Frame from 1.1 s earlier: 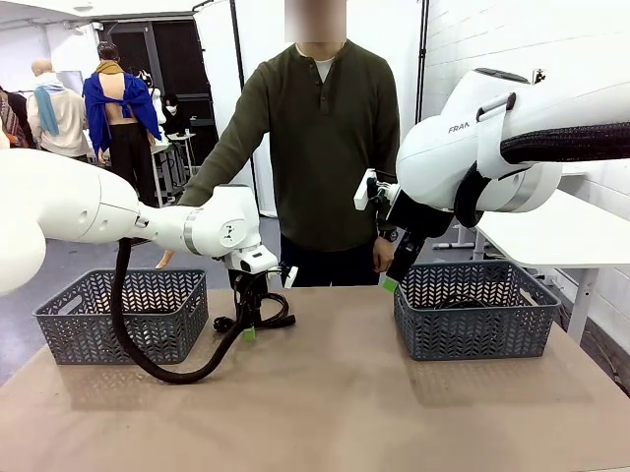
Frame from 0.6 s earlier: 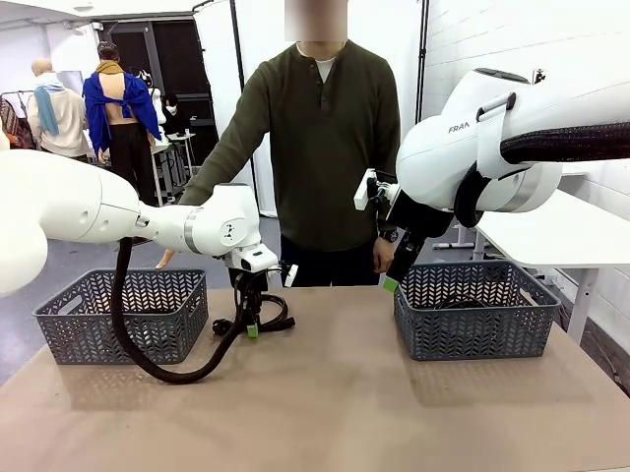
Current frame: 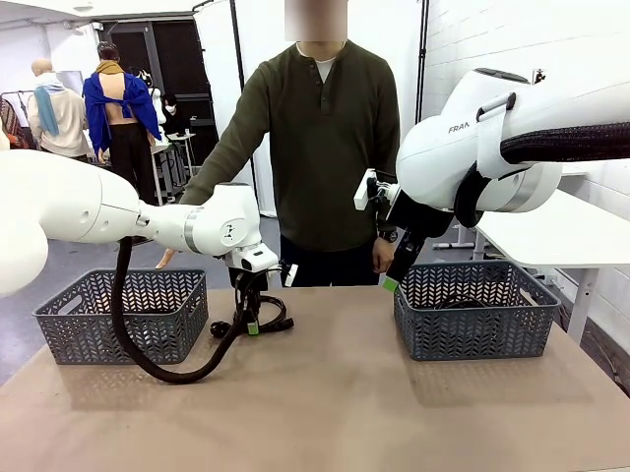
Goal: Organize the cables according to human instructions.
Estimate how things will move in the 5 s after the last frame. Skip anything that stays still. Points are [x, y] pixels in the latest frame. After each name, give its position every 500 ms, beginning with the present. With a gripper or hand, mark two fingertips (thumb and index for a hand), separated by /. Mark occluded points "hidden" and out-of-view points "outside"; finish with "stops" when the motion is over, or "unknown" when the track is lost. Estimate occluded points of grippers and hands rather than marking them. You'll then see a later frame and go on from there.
coiled black power cable: [253, 319] [248, 290] [242, 262] [229, 239] [183, 242] [154, 259] [139, 277] [136, 284] [137, 290] [139, 300] [141, 310]
hand on the left: [168, 256]/[156, 267] [206, 261]/[197, 267] [244, 265]/[237, 267] [273, 270]/[269, 267] [274, 273]/[269, 270] stops
robot's left gripper: [255, 333]/[256, 330] [258, 309]/[259, 306] [255, 278]/[256, 274] [228, 245]/[229, 242] [180, 251]/[182, 247] [146, 270]/[149, 266] [134, 287]/[137, 283] [131, 296]/[133, 293] [133, 297]/[135, 293] [130, 299]/[137, 289] [124, 293]/[138, 274]

